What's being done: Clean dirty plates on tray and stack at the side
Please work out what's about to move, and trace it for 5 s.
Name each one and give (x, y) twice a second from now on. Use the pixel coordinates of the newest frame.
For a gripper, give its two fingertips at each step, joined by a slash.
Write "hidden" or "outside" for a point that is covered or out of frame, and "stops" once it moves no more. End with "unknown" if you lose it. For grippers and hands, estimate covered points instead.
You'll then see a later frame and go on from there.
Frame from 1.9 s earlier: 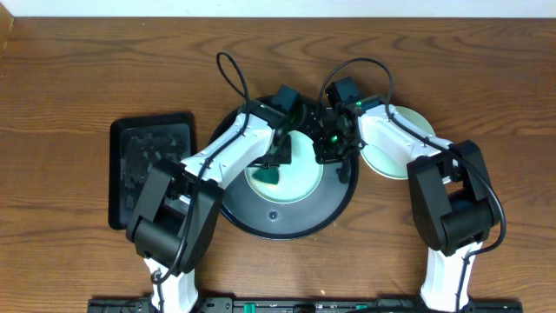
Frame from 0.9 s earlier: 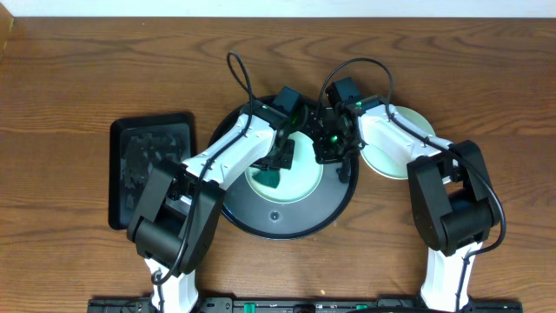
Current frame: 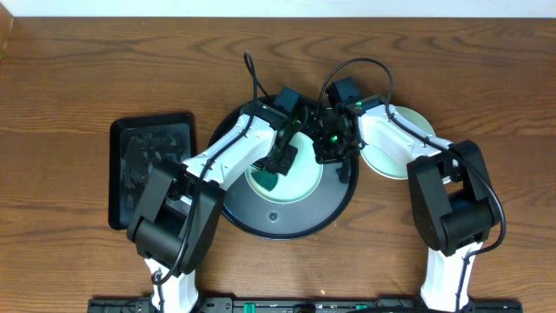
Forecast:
pale green plate: (284, 167) (284, 167) (284, 167) (284, 167) (284, 167) (284, 168) (284, 168) (289, 157) (294, 138) (297, 120) (298, 116)
green and yellow sponge: (268, 175) (265, 170) (272, 175) (281, 147) (279, 145) (279, 154) (229, 144) (188, 148) (175, 153) stops
robot's left gripper: (278, 166)/(280, 167) (272, 163)/(274, 163) (281, 168)/(283, 169) (284, 137)/(285, 137) (278, 126)/(280, 126) (299, 149)/(300, 150) (239, 130)/(241, 130) (181, 140)/(183, 139) (174, 141)/(176, 140) stops
robot's right gripper: (318, 160)/(318, 160) (318, 160)/(318, 160) (318, 160)/(318, 160) (318, 160)/(318, 160) (318, 160)/(318, 160) (318, 160)/(318, 160) (318, 160)/(318, 160) (324, 157)/(324, 157) (326, 122)/(326, 122) (322, 111)/(322, 111) (324, 107)/(324, 107)

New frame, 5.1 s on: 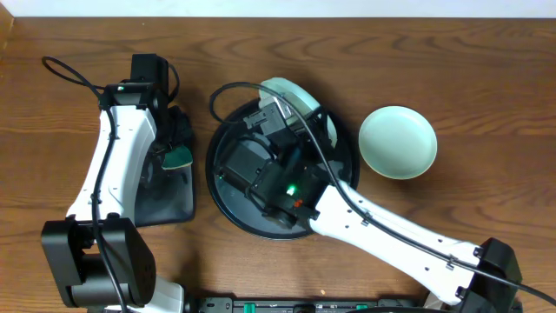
pale green plate: (298, 116) (332, 121) (366, 126) (396, 132) (398, 141) stops
green and yellow sponge: (175, 153) (172, 152) (168, 152) (164, 152) (161, 156) (158, 162) (163, 170) stops
robot's left gripper: (174, 141)/(176, 140) (175, 140)/(177, 140) (165, 135)/(167, 134) (162, 136)/(164, 135) (161, 141)/(162, 140) (160, 162)/(164, 160) (141, 152)/(171, 141) (118, 133)/(153, 120) stops
robot's right gripper: (323, 109)/(323, 109) (331, 123)/(331, 123) (388, 116)/(388, 116) (439, 137)/(439, 137) (427, 141)/(450, 149) (406, 117)/(448, 127) (406, 113)/(449, 122) (437, 75)/(491, 81) (448, 93)/(507, 95) (424, 112)/(480, 99) (394, 179)/(441, 165)

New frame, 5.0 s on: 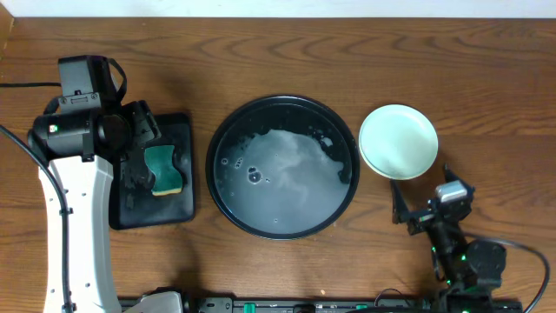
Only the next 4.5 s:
robot's left gripper: (118, 134)/(153, 120) (118, 133)/(153, 120) (118, 133)/(153, 120) (118, 134)/(153, 120) (133, 104)/(170, 99) (160, 162)/(196, 167) (165, 177)/(200, 181) stops

